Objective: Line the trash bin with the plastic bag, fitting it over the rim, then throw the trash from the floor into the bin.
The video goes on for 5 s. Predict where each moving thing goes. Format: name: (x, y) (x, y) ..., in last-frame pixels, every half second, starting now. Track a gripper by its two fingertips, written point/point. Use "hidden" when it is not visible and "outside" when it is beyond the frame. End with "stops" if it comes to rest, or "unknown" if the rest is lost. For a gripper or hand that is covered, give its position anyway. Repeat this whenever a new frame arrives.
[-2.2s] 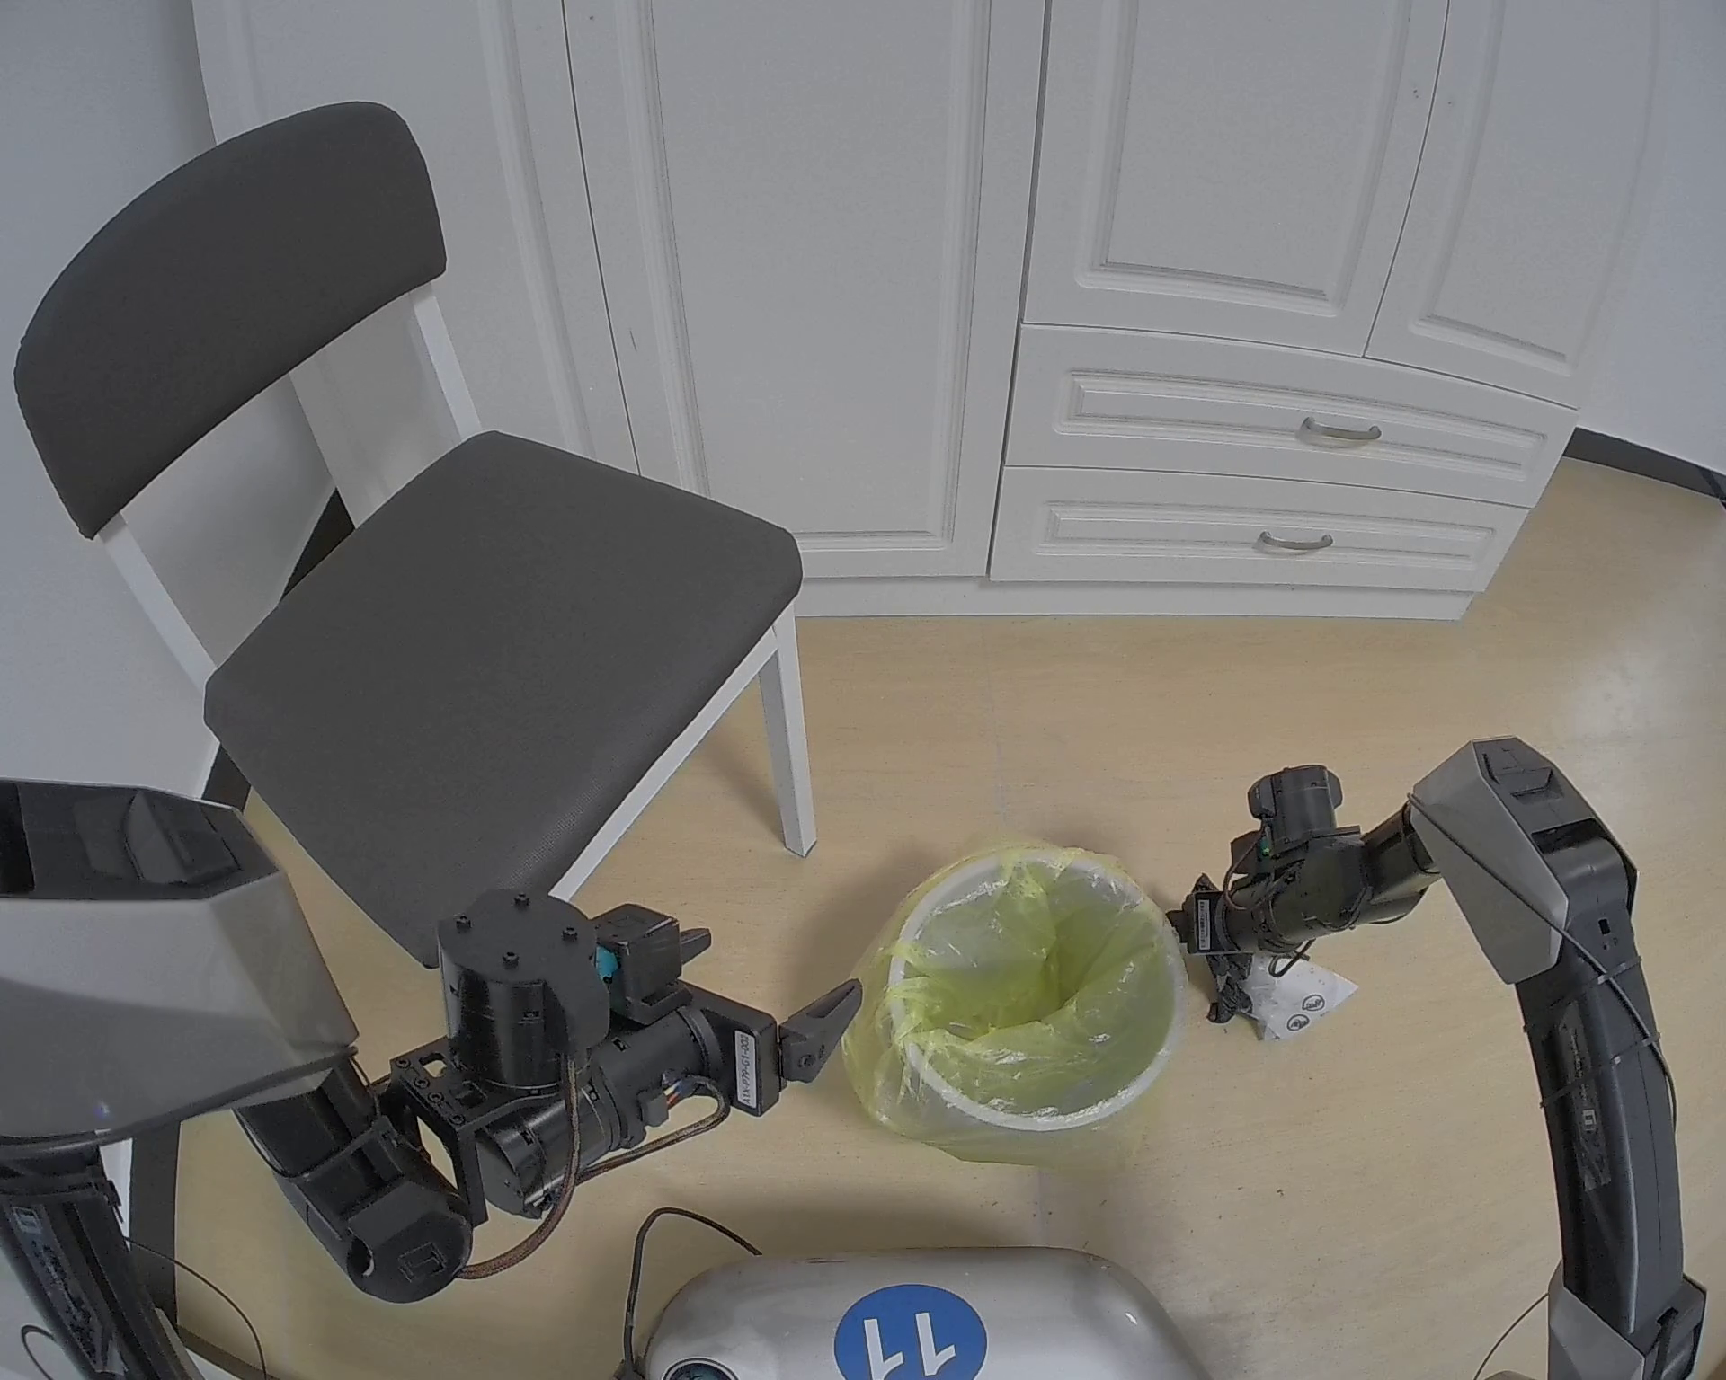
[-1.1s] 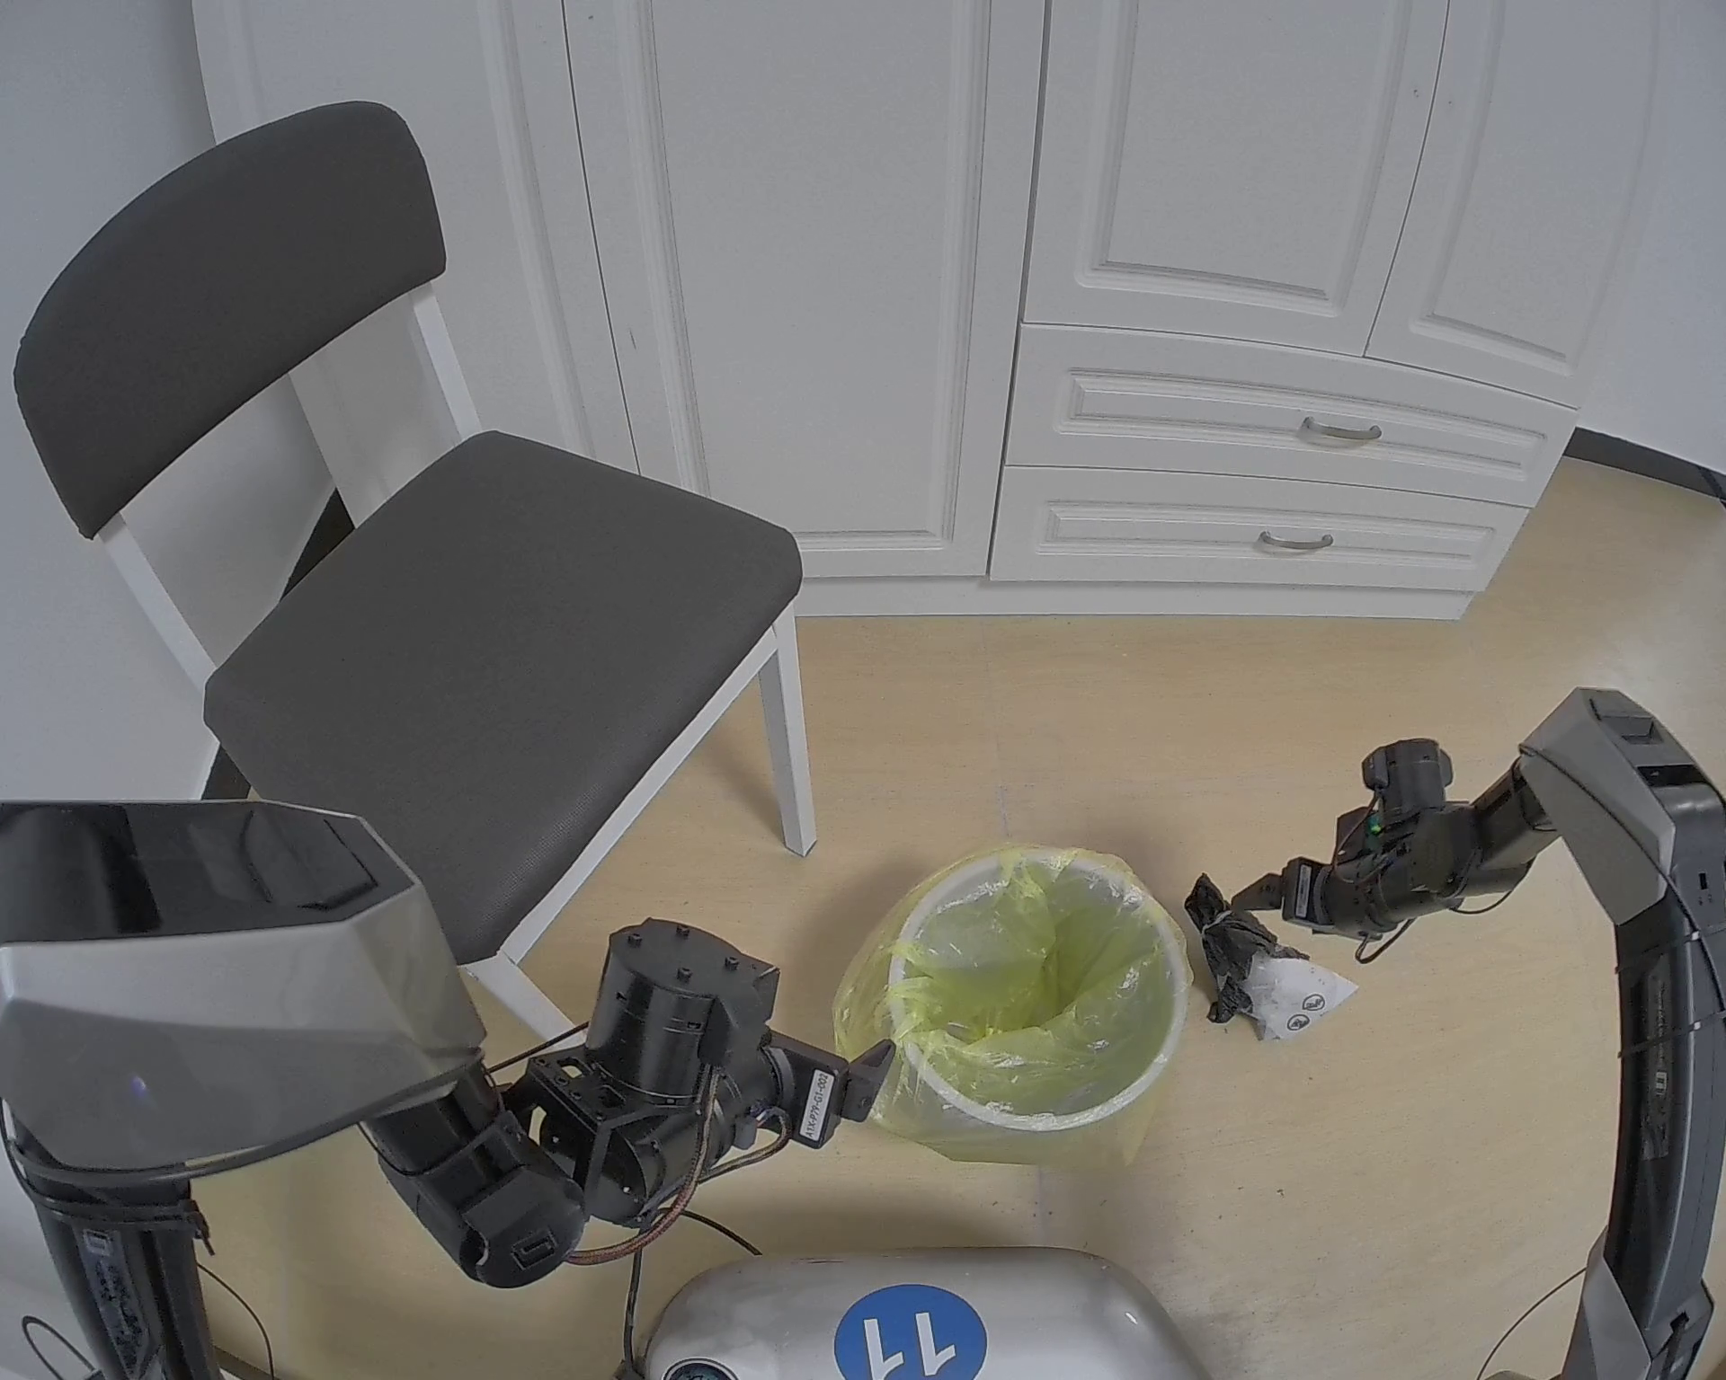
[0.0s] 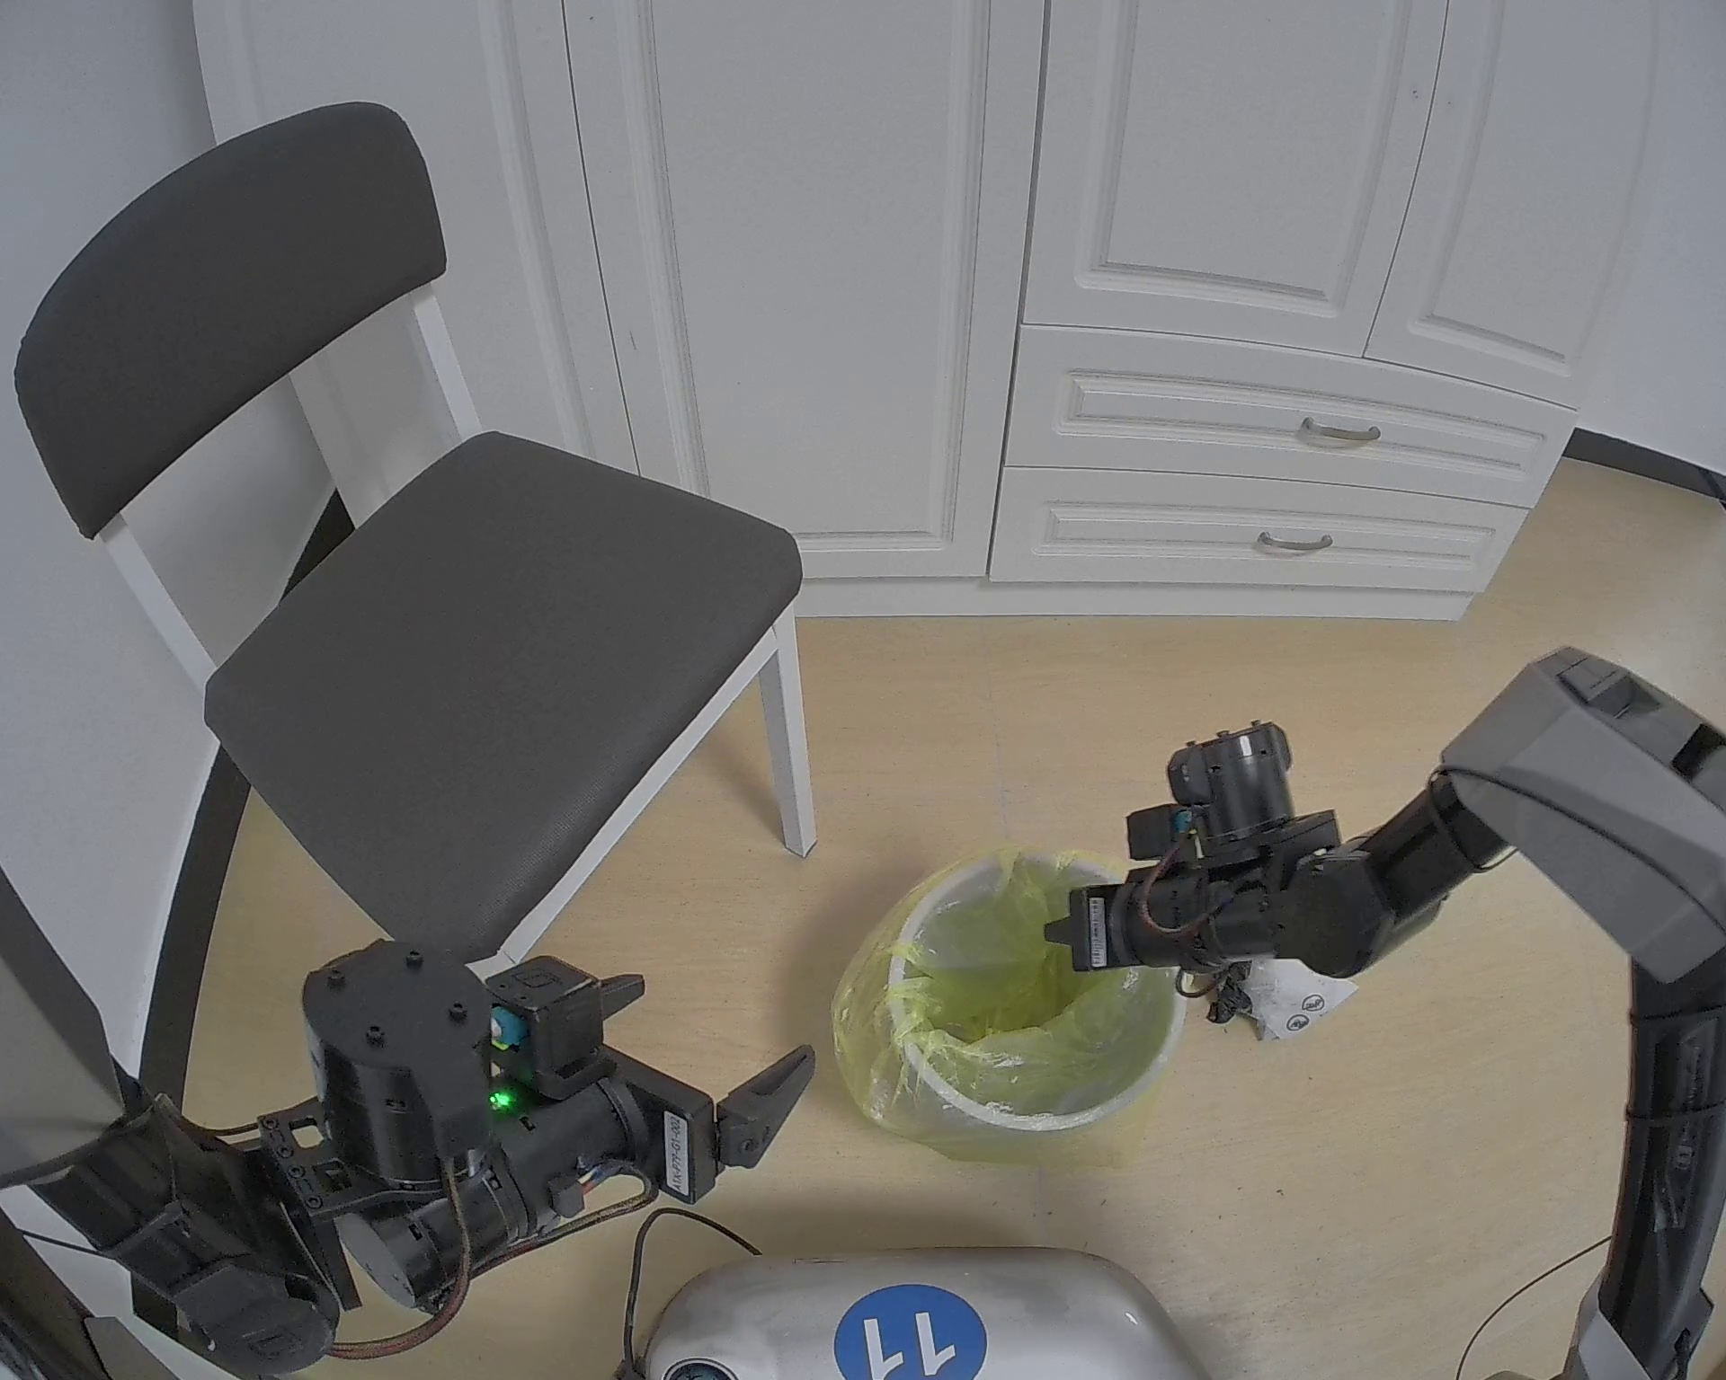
white trash bin: (1033, 997) (1033, 997) (1033, 999) (1032, 1005) (1032, 1010) (1031, 996) (1036, 962) (1034, 943) stops
yellow plastic bag: (1019, 1003) (1018, 1004) (1017, 1007) (1015, 1016) (1017, 1020) (1019, 1003) (1034, 970) (1036, 954) stops
robot's left gripper: (641, 994)/(803, 1063) (611, 974)/(775, 1041) (605, 965)/(770, 1033) (595, 958)/(762, 1029) (589, 960)/(756, 1032) (587, 955)/(754, 1026) (580, 939)/(749, 1009) (579, 935)/(747, 1005) (580, 929)/(750, 1003) (572, 916)/(744, 992) (570, 913)/(742, 988)
robot's right gripper: (1047, 934)/(1053, 934) (1005, 970)/(1010, 970) (1030, 1057)/(1035, 1055) (1057, 1124)/(1061, 1121) (1083, 1138)/(1088, 1134) (1121, 1113)/(1125, 1109) (1187, 1007)/(1191, 1004) (1194, 976)/(1197, 974) (1221, 944)/(1225, 941) (1265, 866)/(1268, 863) (1260, 833)/(1321, 817)

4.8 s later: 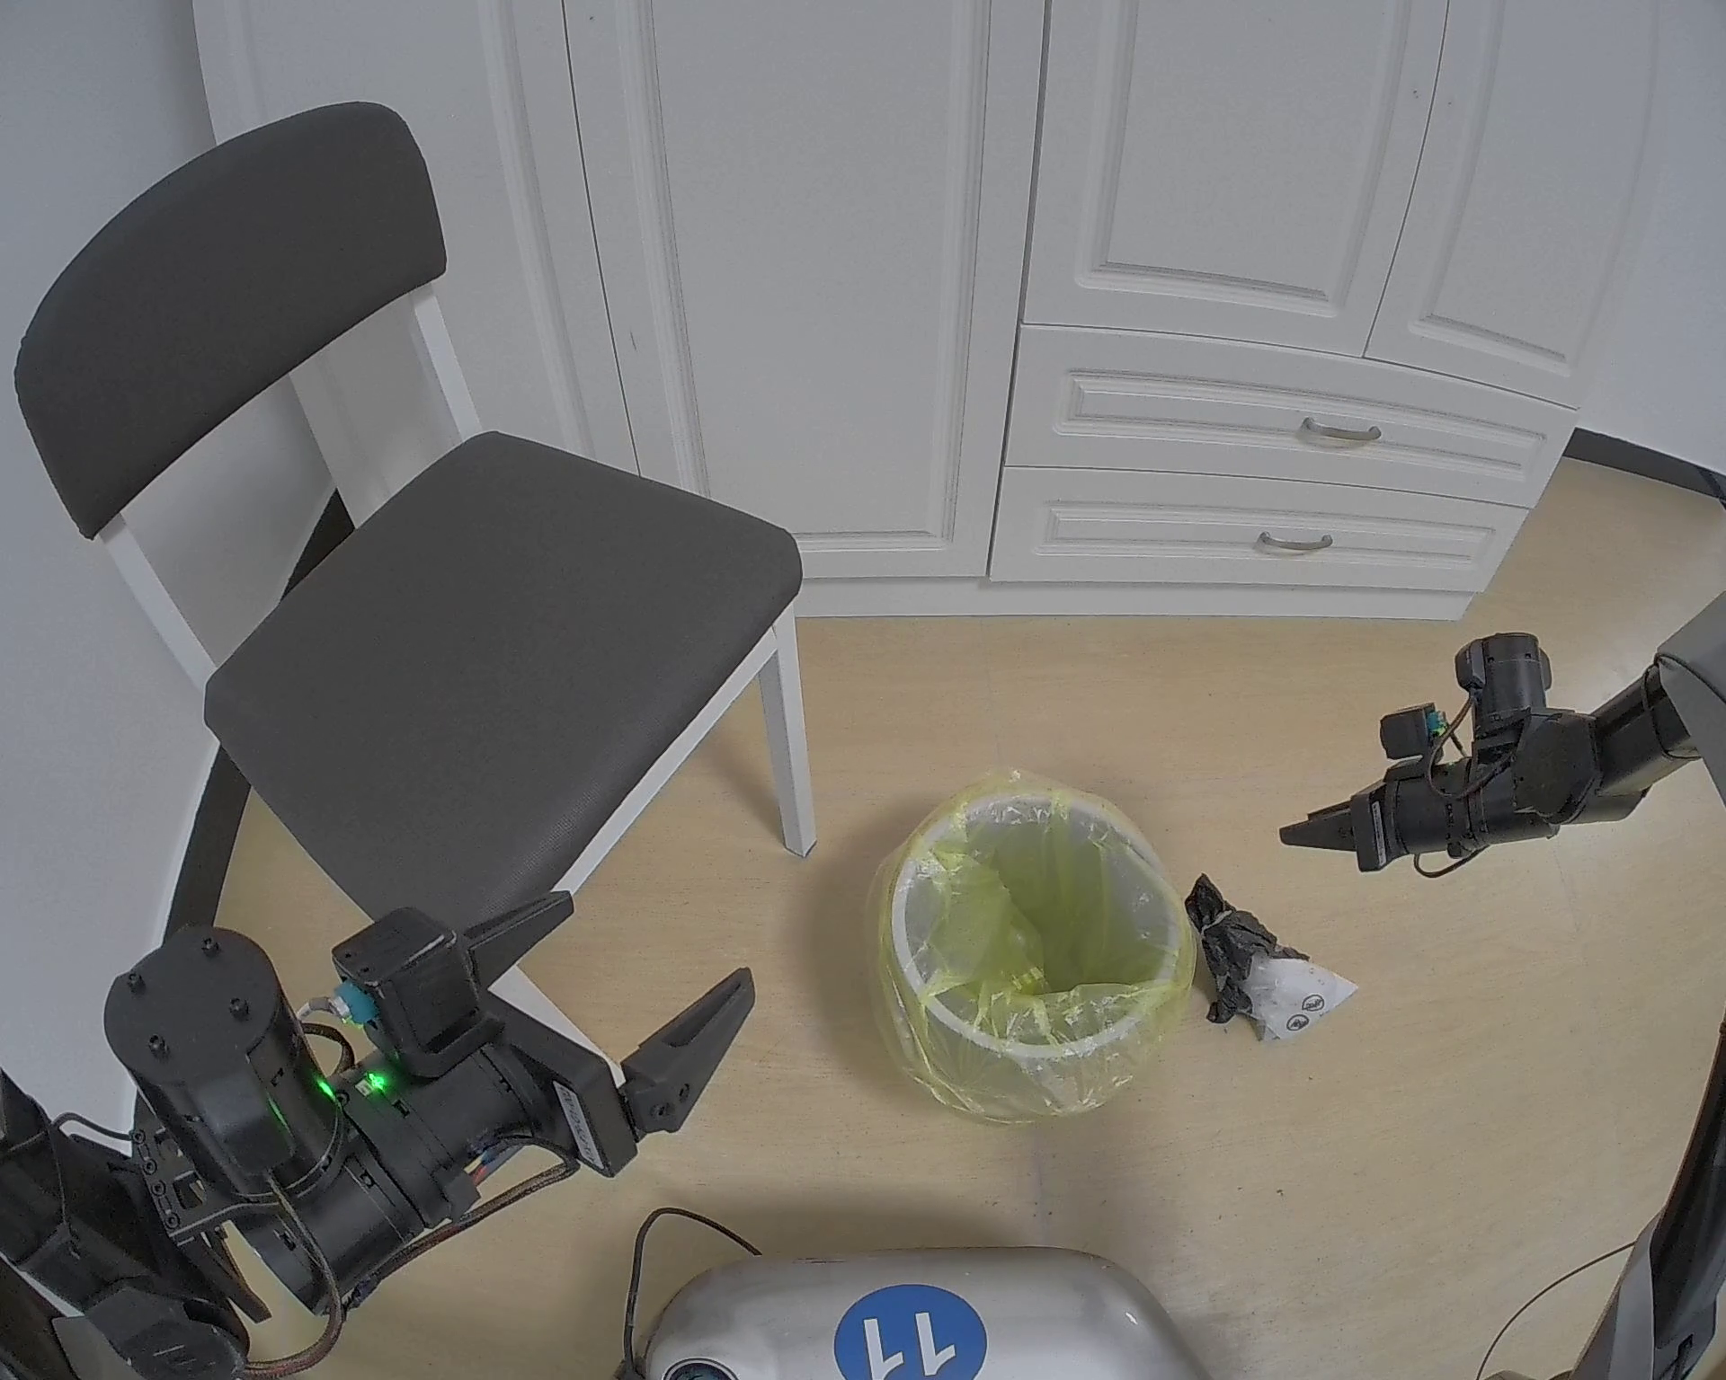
yellow plastic bag: (1036, 952) (1031, 952) (1027, 952) (1022, 952) (1030, 952) (1033, 952) (1033, 952) (1033, 952) (1030, 952) (1018, 962) (1006, 973)
robot's right gripper: (1284, 837)/(1309, 823) (1229, 856)/(1295, 848) (1175, 906)/(1251, 902) (1137, 927)/(1217, 923) (1149, 945)/(1230, 940) (1207, 912)/(1283, 914) (1200, 848)/(1284, 831) (1069, 932)/(1158, 883) (1046, 947)/(1063, 941) (1042, 1020)/(1047, 1018) (1047, 1089)/(1051, 1086)

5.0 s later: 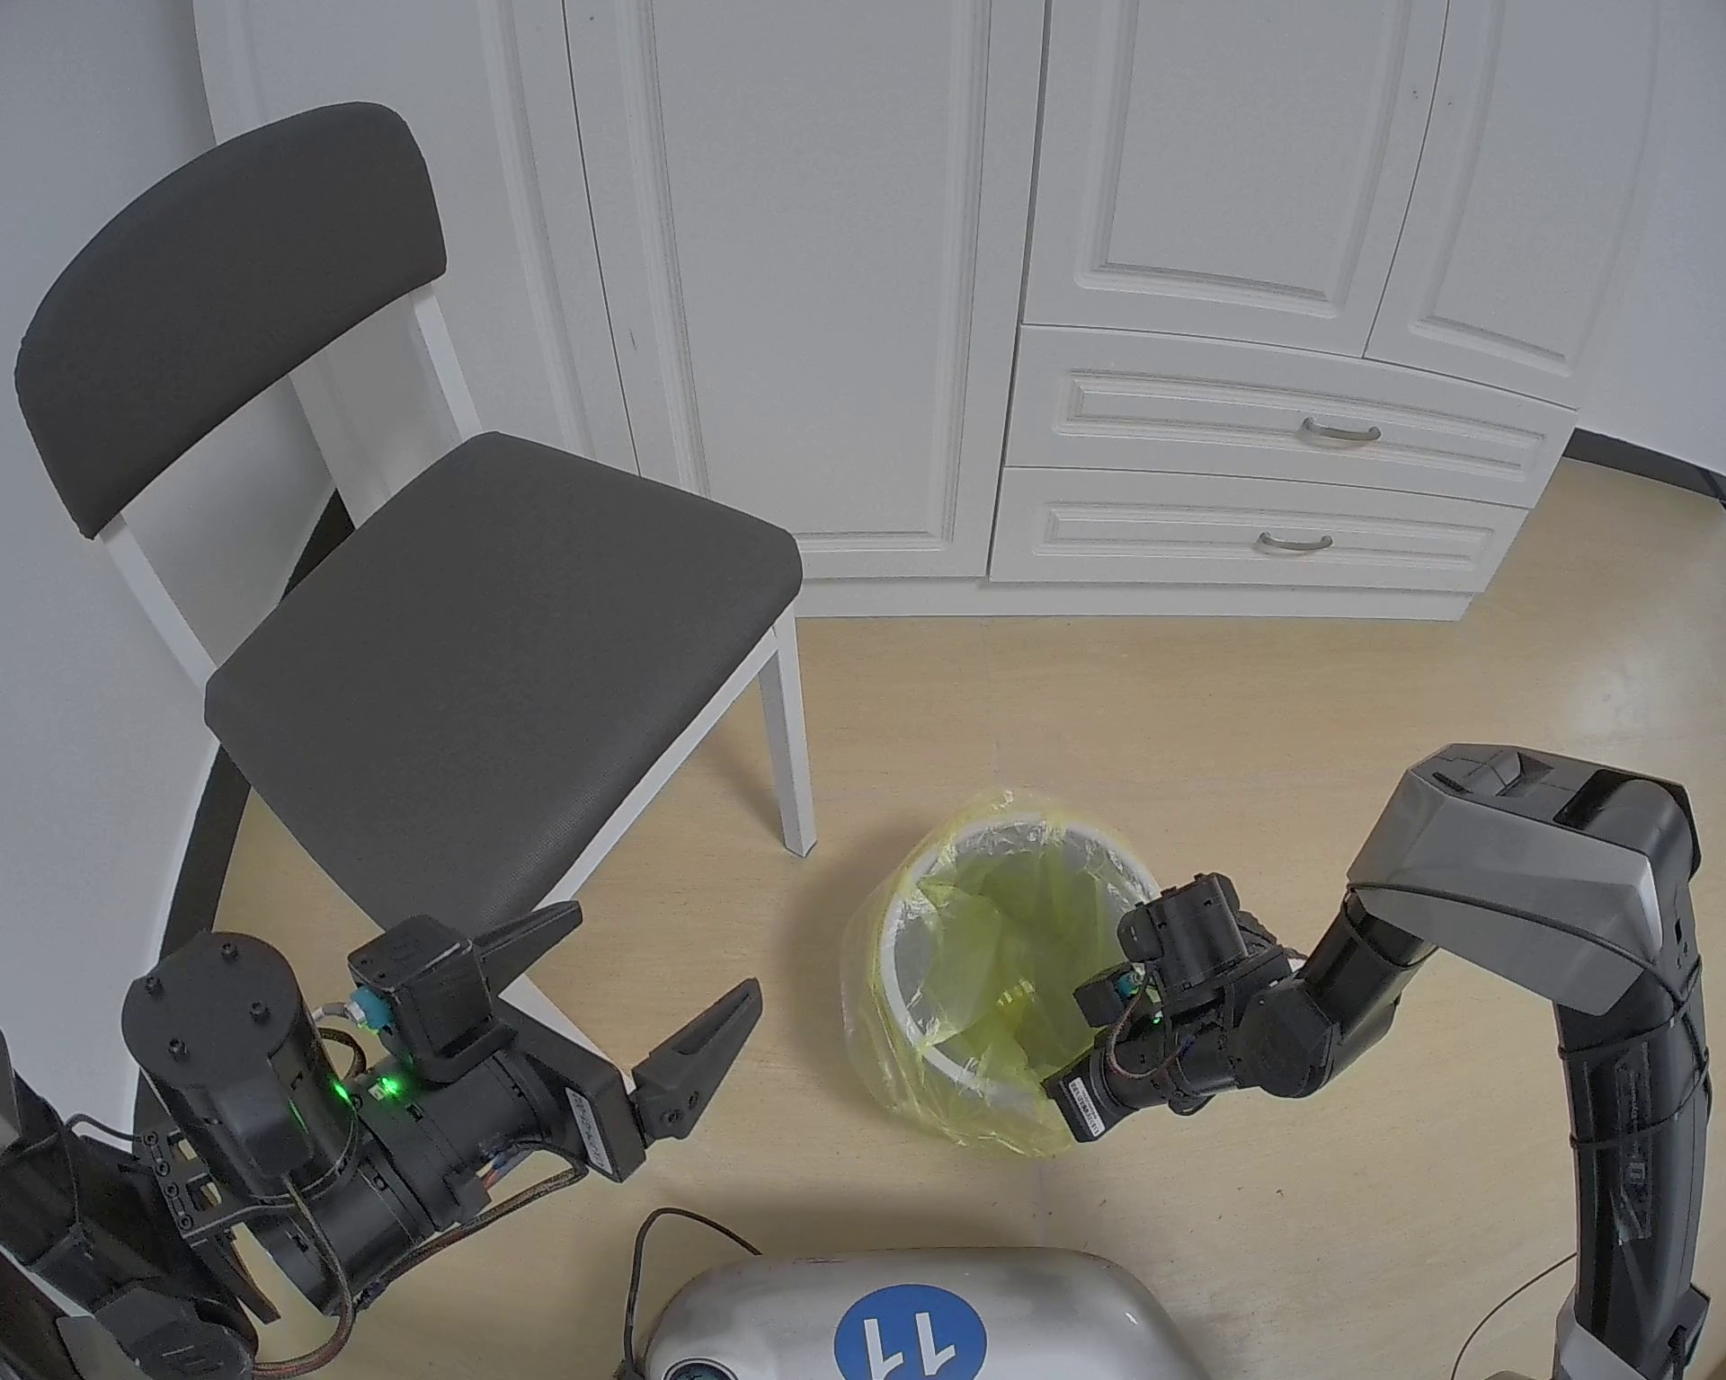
white trash bin: (1019, 970) (1023, 951) (1027, 933) stops
robot's right gripper: (1047, 1089)/(1051, 1086) (1058, 1070)/(1062, 1067) (1075, 1063)/(1079, 1060) (1095, 1067)/(1099, 1064) (1183, 1003)/(1193, 993) (1256, 905)/(1333, 849) (1269, 870)/(1344, 864) (1249, 913)/(1326, 912) (1231, 940)/(1308, 937) (1228, 954)/(1305, 948) (1220, 981)/(1296, 965)

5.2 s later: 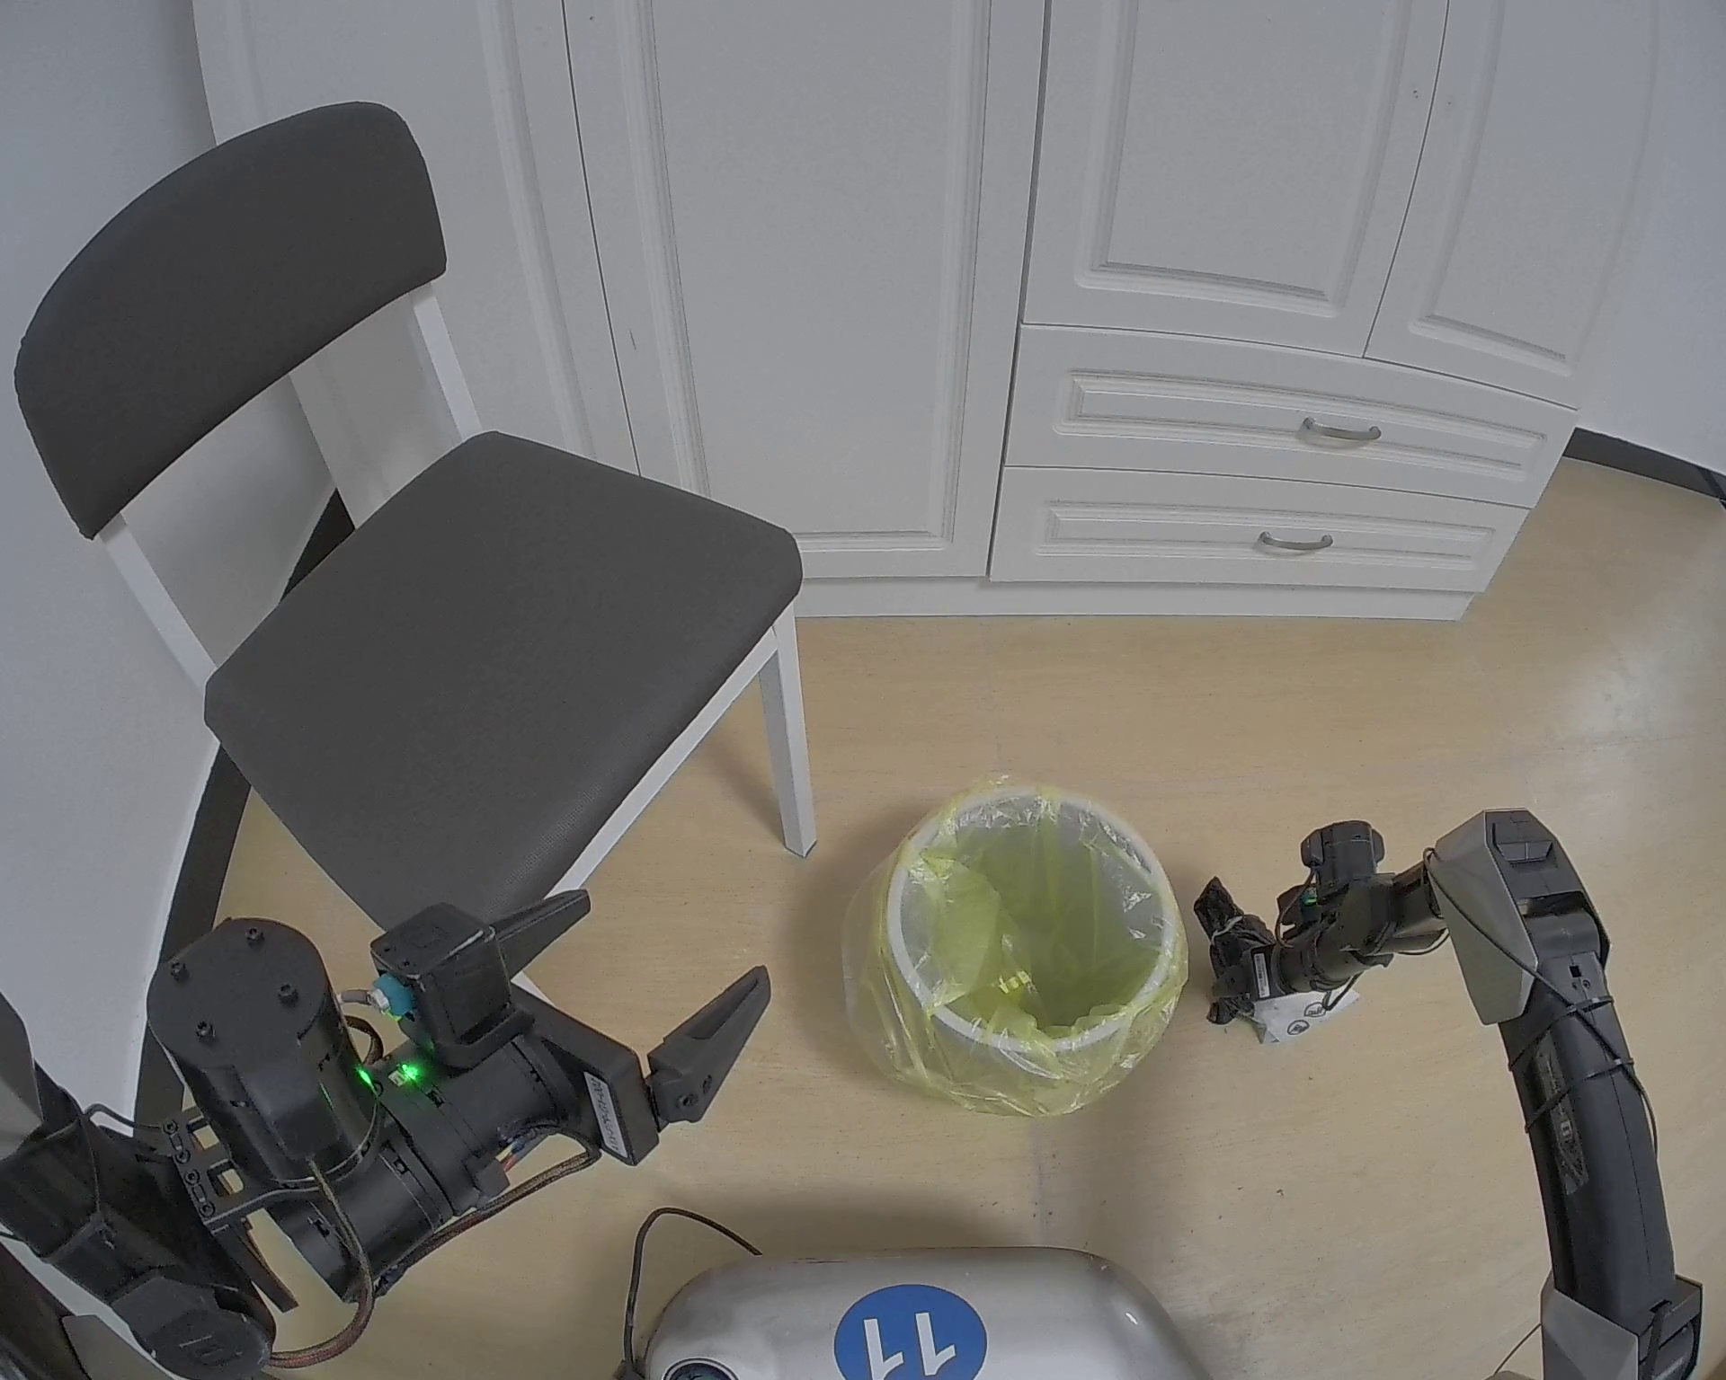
robot's left gripper: (587, 911)/(758, 985) (581, 905)/(752, 977) (580, 903)/(751, 974) (578, 897)/(749, 968) (578, 897)/(749, 969) (575, 891)/(748, 963) (570, 884)/(743, 956) (571, 886)/(744, 958) (576, 893)/(747, 965) (566, 883)/(739, 956) (560, 876)/(734, 947)
robot's right gripper: (1221, 991)/(1297, 975) (1219, 1001)/(1296, 984) (1224, 1007)/(1294, 992) (1273, 974)/(1276, 973) (1274, 963)/(1277, 963) (1292, 911)/(1295, 911) (1287, 878)/(1298, 876) (1222, 856)/(1297, 848) (1201, 916)/(1275, 906) (1211, 987)/(1286, 974) (1241, 994)/(1259, 990)

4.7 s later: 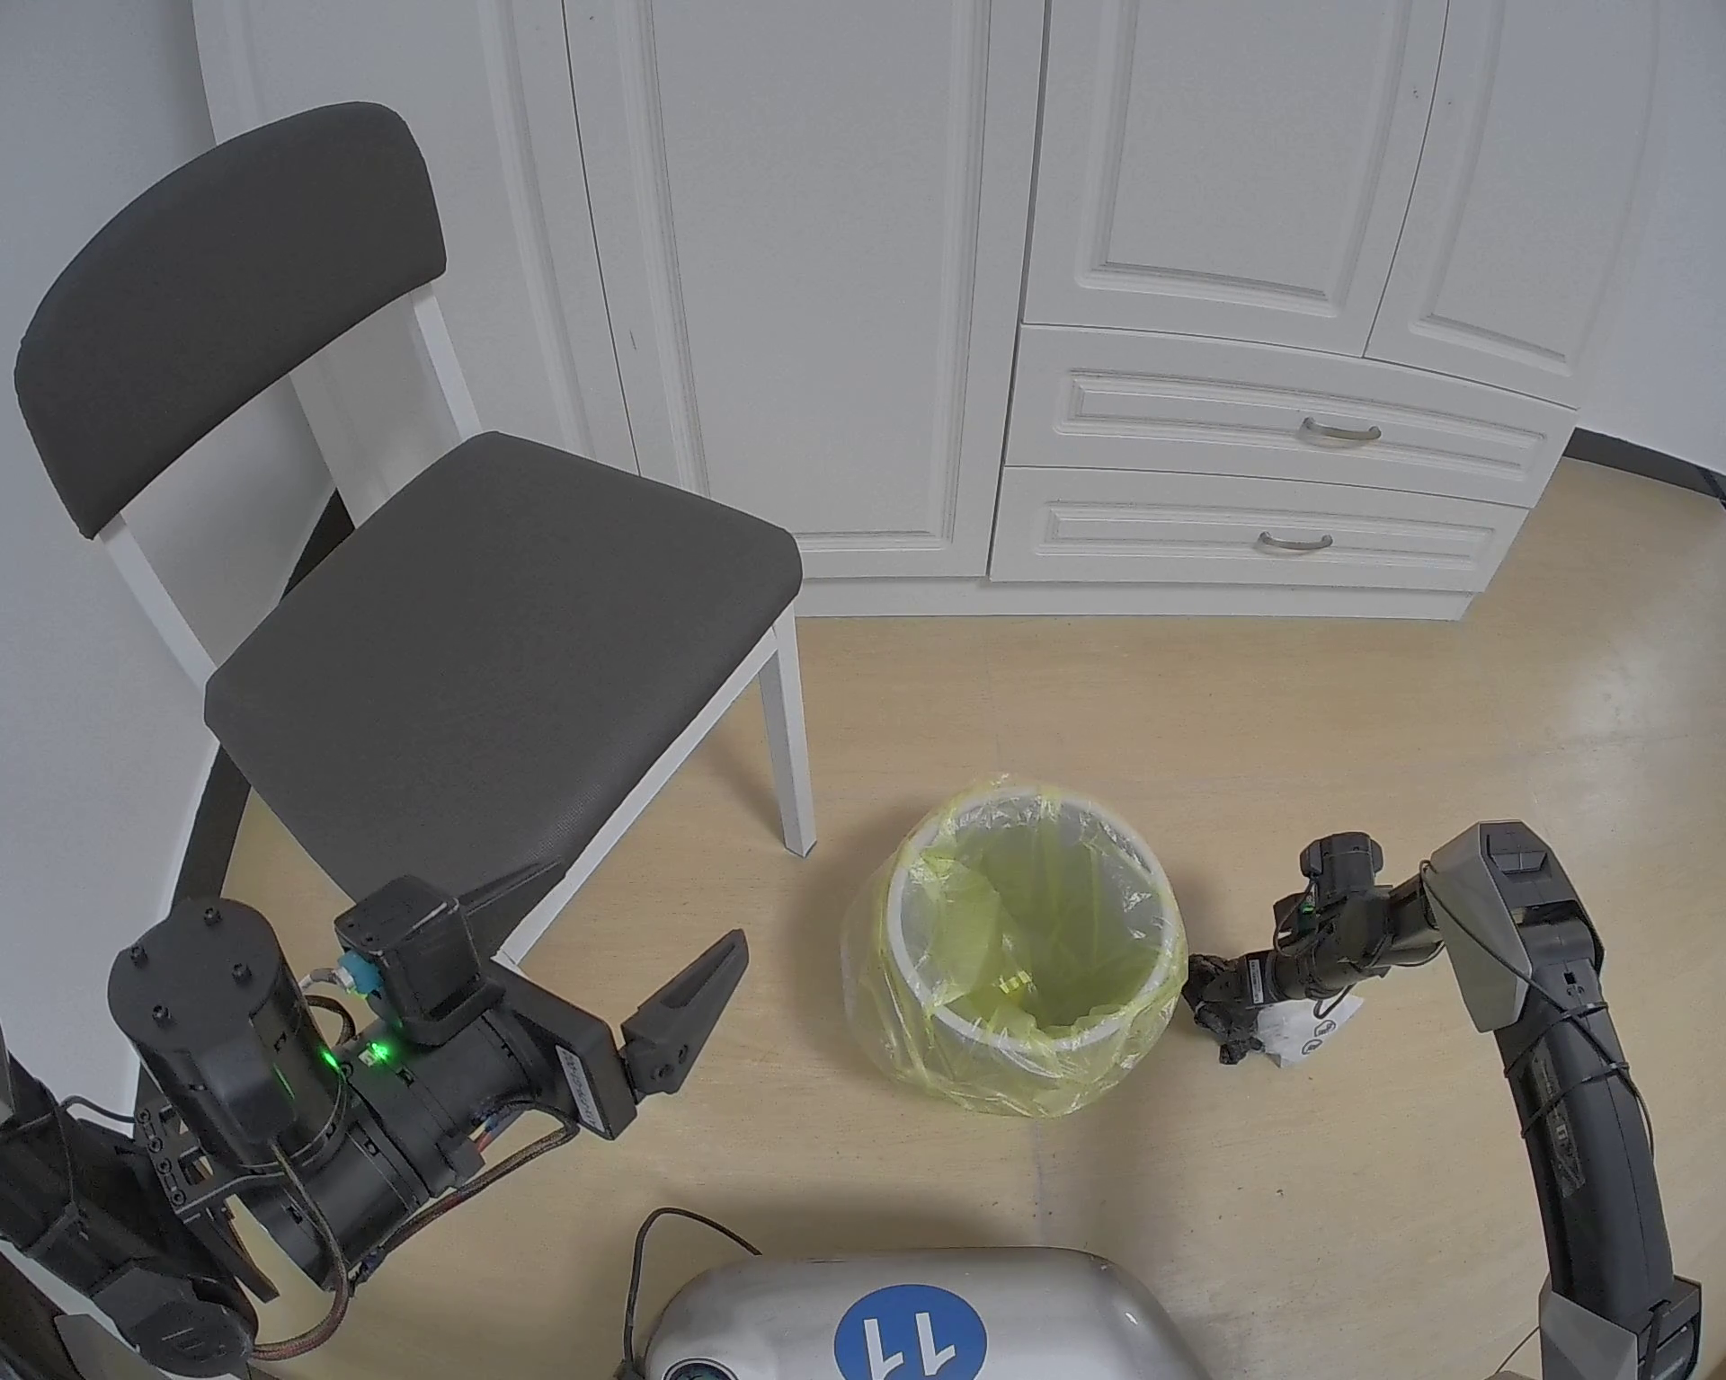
crumpled black and white wrapper: (1268, 1008) (1279, 998) (1290, 988) (1320, 928) (1342, 867) (1338, 815) (1311, 790) (1223, 798) (1100, 833) (1037, 878) (1040, 908)
robot's left gripper: (561, 877)/(735, 949) (560, 876)/(734, 947) (561, 881)/(734, 953) (559, 878)/(731, 949) (555, 874)/(727, 945) (550, 867)/(724, 938) (543, 858)/(718, 932) stops
robot's right gripper: (1212, 996)/(1286, 982) (1248, 993)/(1254, 991) (1268, 965)/(1273, 964) (1309, 895)/(1315, 895) (1332, 829)/(1337, 829) (1328, 777)/(1334, 776) (1316, 746)/(1322, 744) (1251, 736)/(1258, 733) (1110, 803)/(1118, 800) (1022, 850)/(1030, 850) (1057, 870)/(1063, 871)

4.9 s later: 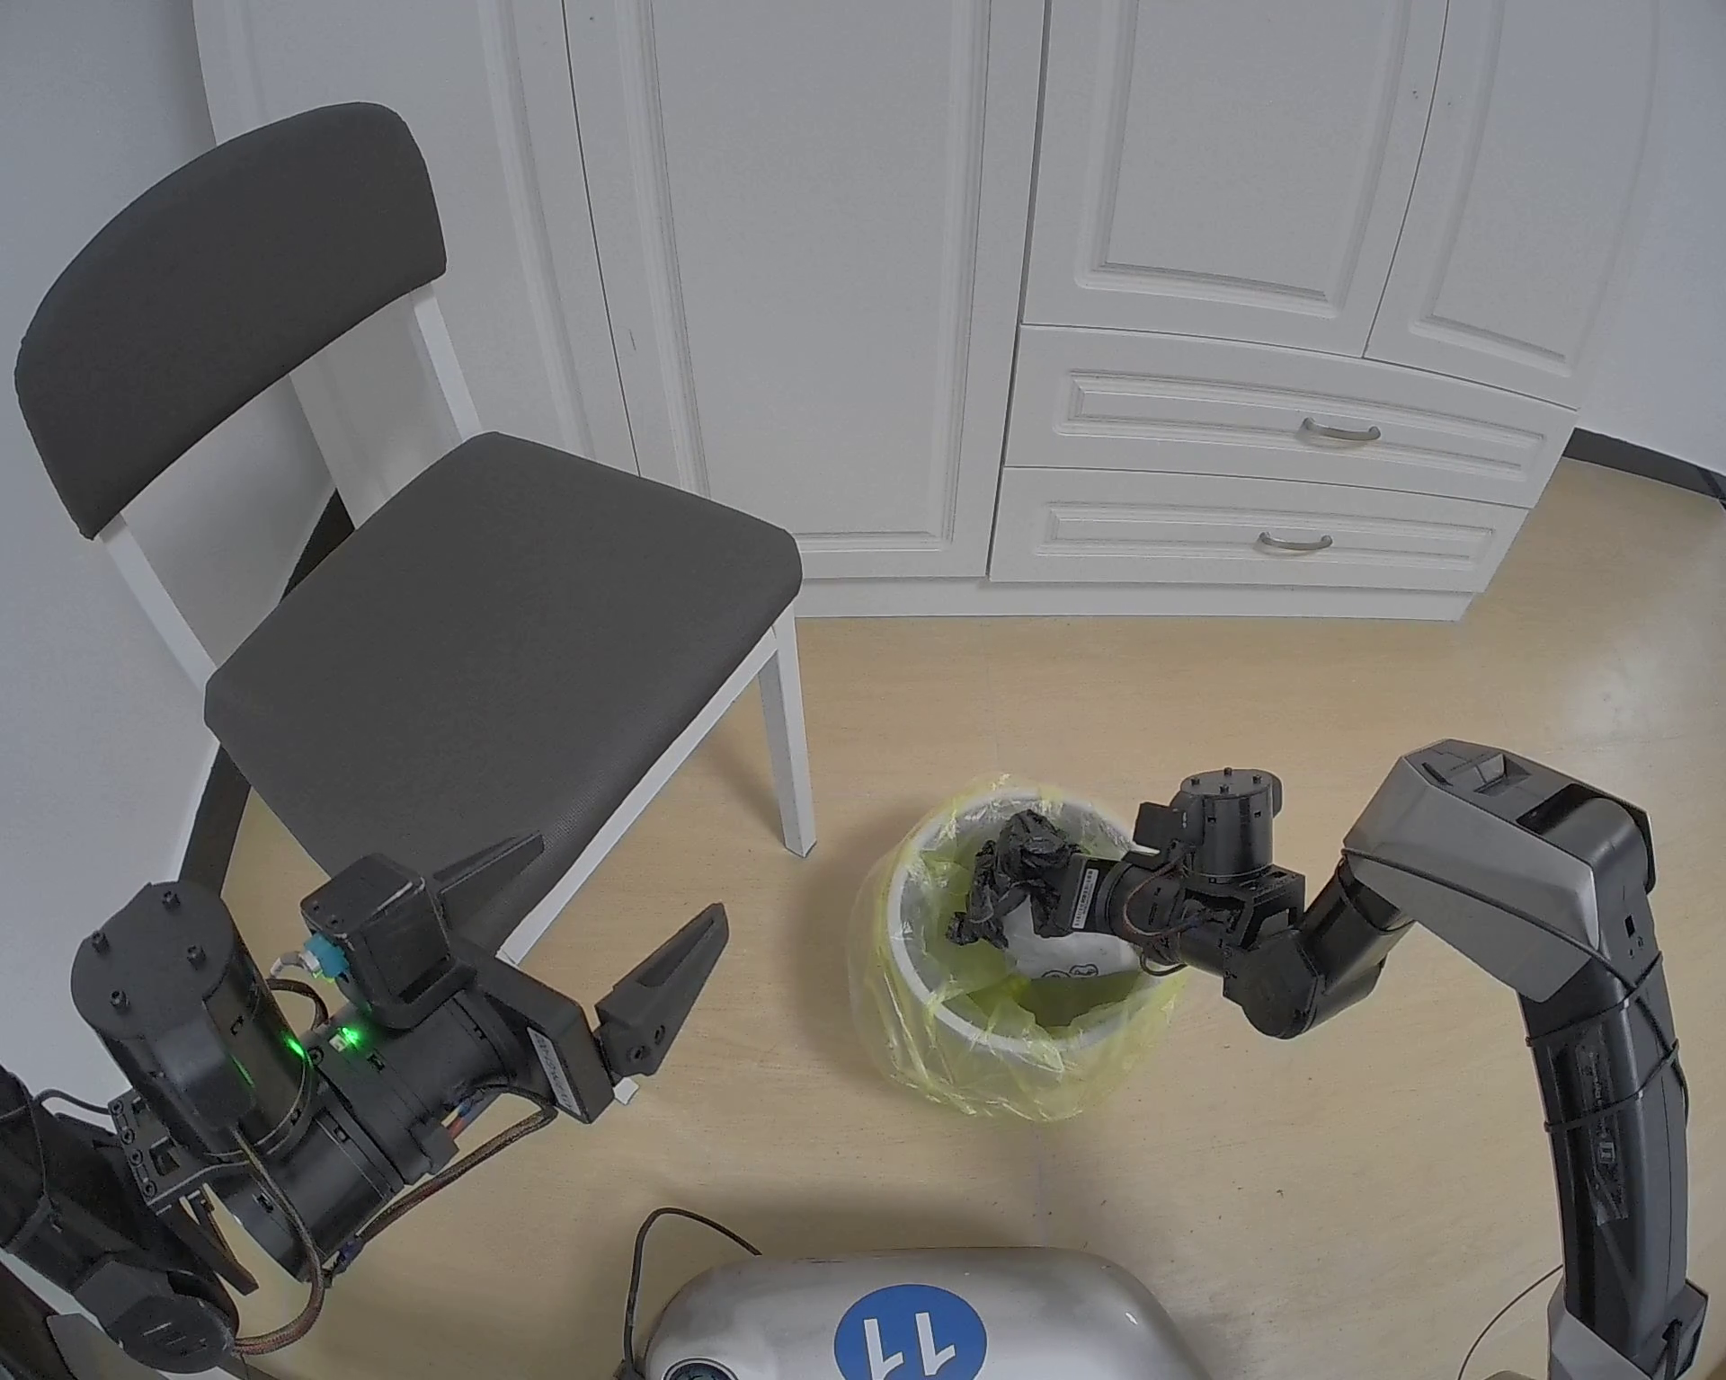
crumpled black and white wrapper: (1041, 906) (1036, 919) (1032, 919) (1027, 919) (1020, 930) (1013, 941) stops
robot's left gripper: (540, 851)/(716, 924) (542, 855)/(716, 928) (545, 857)/(720, 930) (545, 858)/(720, 931) (545, 858)/(719, 931) (544, 858)/(719, 932) (538, 850)/(713, 923) (527, 853)/(704, 940) (467, 814)/(650, 919) (380, 780)/(557, 875) (279, 650)/(458, 719)
robot's right gripper: (1048, 872)/(1054, 872) (1051, 890)/(1057, 891) (962, 955)/(969, 954) (1034, 889)/(1040, 890) (1034, 915)/(1041, 916) (1011, 903)/(1079, 913) (1014, 873)/(1101, 886) (1107, 888)/(1206, 862) (1308, 875)/(1410, 841) (1421, 812)/(1525, 785) (1518, 710)/(1613, 707)

